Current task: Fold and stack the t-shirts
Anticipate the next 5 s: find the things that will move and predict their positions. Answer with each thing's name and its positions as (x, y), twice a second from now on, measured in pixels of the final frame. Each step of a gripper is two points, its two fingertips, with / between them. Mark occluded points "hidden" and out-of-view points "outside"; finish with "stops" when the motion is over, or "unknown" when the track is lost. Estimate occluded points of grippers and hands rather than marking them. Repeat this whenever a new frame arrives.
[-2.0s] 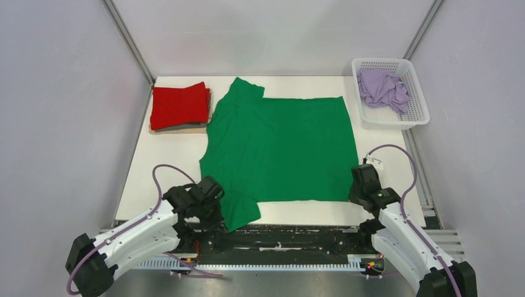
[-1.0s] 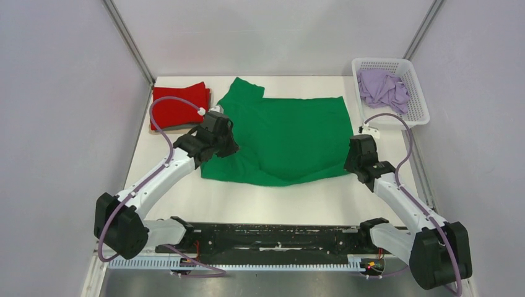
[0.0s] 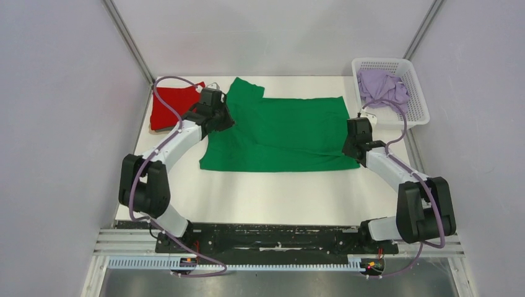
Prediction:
green t-shirt: (277, 130) (277, 130) (277, 130) (277, 133) (276, 146) (275, 164) (275, 167) stops
robot's left gripper: (233, 123)/(233, 123) (217, 111)/(236, 101) (226, 137)/(244, 128) (226, 148)/(243, 139) (224, 165)/(240, 155) (218, 189)/(234, 177) (213, 191)/(230, 179) (211, 190)/(228, 178) (210, 189)/(228, 177) (213, 172)/(230, 160) (217, 180)/(234, 168)
robot's right gripper: (349, 150)/(350, 150) (342, 131)/(365, 139) (321, 147)/(341, 151) (319, 142)/(338, 147) (326, 163)/(345, 168) (329, 177)/(348, 183) (323, 187)/(344, 192) (323, 194)/(345, 198) (325, 180)/(347, 184) (304, 169)/(322, 167) (258, 181)/(270, 173)

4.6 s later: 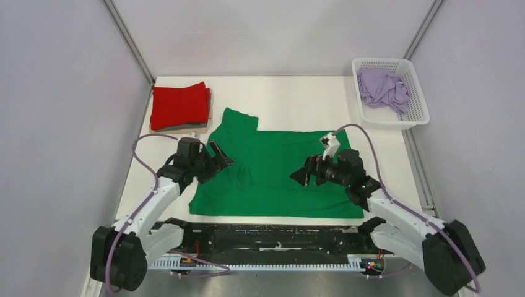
robot's left gripper: (216, 173)/(232, 162) (217, 183)/(233, 171) (217, 183)/(233, 172) (216, 183)/(233, 172) (214, 185)/(231, 173) (214, 185)/(230, 173) (213, 175)/(230, 163) (215, 121)/(234, 110) (217, 105)/(236, 101) (223, 110)/(235, 108) (225, 114)/(232, 112)
robot's right gripper: (290, 176)/(305, 171) (251, 181)/(261, 174) (241, 182)/(249, 177) (244, 182)/(246, 180) (248, 180)/(248, 180) (252, 180)/(254, 179) (256, 164)/(276, 156) (304, 143)/(327, 143) (316, 145)/(339, 146) stops

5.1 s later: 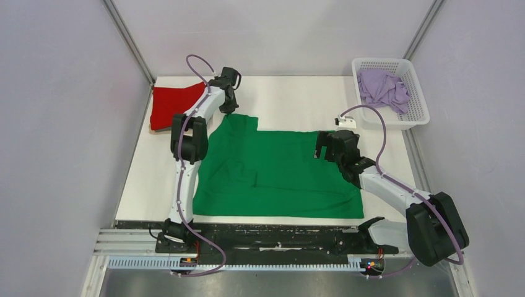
green t-shirt: (275, 171) (275, 171) (276, 171) (276, 171) (276, 172) (277, 174) (278, 178) (279, 181) (279, 185) stops
robot's left gripper: (229, 113)/(229, 113) (228, 119)/(228, 119) (231, 119)/(231, 119) (233, 117)/(233, 117) (235, 120)/(235, 120) (231, 121)/(231, 121) (227, 134)/(227, 134) (219, 145)/(219, 145) (212, 163)/(212, 163) (212, 183)/(212, 183) (207, 203)/(228, 195)
robot's right gripper: (317, 147)/(339, 149) (324, 138)/(346, 141) (330, 122)/(348, 125) (336, 127)/(349, 129) (344, 132)/(347, 132) (346, 133)/(346, 133) (346, 137)/(346, 137) (352, 137)/(352, 137) (351, 141)/(352, 141) (352, 157)/(353, 157) (356, 172)/(380, 179)

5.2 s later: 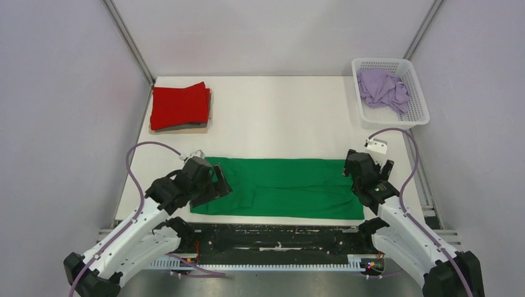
green t-shirt: (277, 188) (280, 185) (287, 171) (289, 152) stops
robot's left gripper: (210, 199)/(231, 190) (230, 186)/(248, 174) (252, 140)/(265, 125) (278, 103)/(289, 90) (280, 101)/(292, 90) (282, 99)/(299, 93) (250, 199)/(270, 199) (254, 215)/(272, 215) (260, 215)/(270, 215) (267, 215)/(267, 215) (265, 220)/(265, 220)
robot's right gripper: (352, 166)/(377, 173) (309, 171)/(329, 168) (304, 179)/(322, 175) (286, 198)/(300, 188) (284, 194)/(298, 185) (302, 172)/(323, 168) (321, 178)/(342, 178) (320, 182)/(342, 181) (320, 180)/(342, 179) (320, 190)/(341, 188) (322, 201)/(332, 200)

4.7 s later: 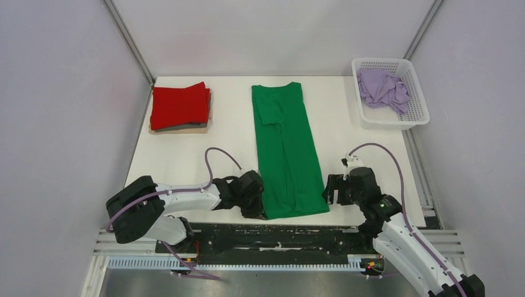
green t-shirt: (288, 153) (287, 155) (286, 156) (286, 156) (286, 151) (284, 139) (284, 132) stops
robot's left gripper: (266, 217)/(266, 217) (265, 221)/(265, 221) (264, 222)/(264, 222) (265, 222)/(265, 222) (272, 207)/(272, 207) (268, 167)/(268, 167) (264, 140)/(264, 140) (260, 132)/(260, 132) (259, 129)/(259, 129) (249, 122)/(267, 115) (242, 162)/(262, 155)
robot's right gripper: (322, 195)/(339, 193) (321, 204)/(328, 203) (319, 210)/(324, 210) (318, 212)/(319, 212) (314, 200)/(315, 200) (307, 170)/(308, 170) (306, 142)/(306, 142) (306, 133)/(306, 133) (305, 129)/(306, 129) (298, 121)/(317, 121) (310, 157)/(329, 157)

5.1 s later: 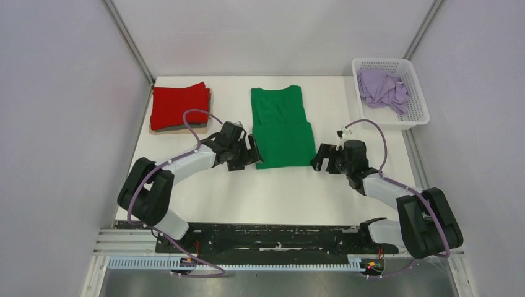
green t-shirt: (283, 128) (283, 128) (282, 128) (282, 129) (281, 132) (279, 140) (275, 152) (274, 145) (273, 141) stops
robot's left gripper: (245, 167)/(262, 161) (255, 170)/(262, 167) (263, 170)/(263, 170) (261, 170)/(261, 170) (261, 170)/(261, 170) (257, 178)/(257, 178) (250, 187)/(250, 187) (247, 160)/(247, 160) (244, 131)/(244, 131) (245, 123)/(245, 123) (238, 124)/(253, 116)
robot's right gripper: (310, 162)/(329, 163) (310, 160)/(328, 162) (309, 161)/(328, 162) (308, 162)/(325, 162) (310, 163)/(316, 163) (312, 172)/(312, 172) (309, 179)/(309, 179) (305, 151)/(305, 150) (300, 123)/(300, 123) (297, 114)/(297, 114) (288, 112)/(302, 112)

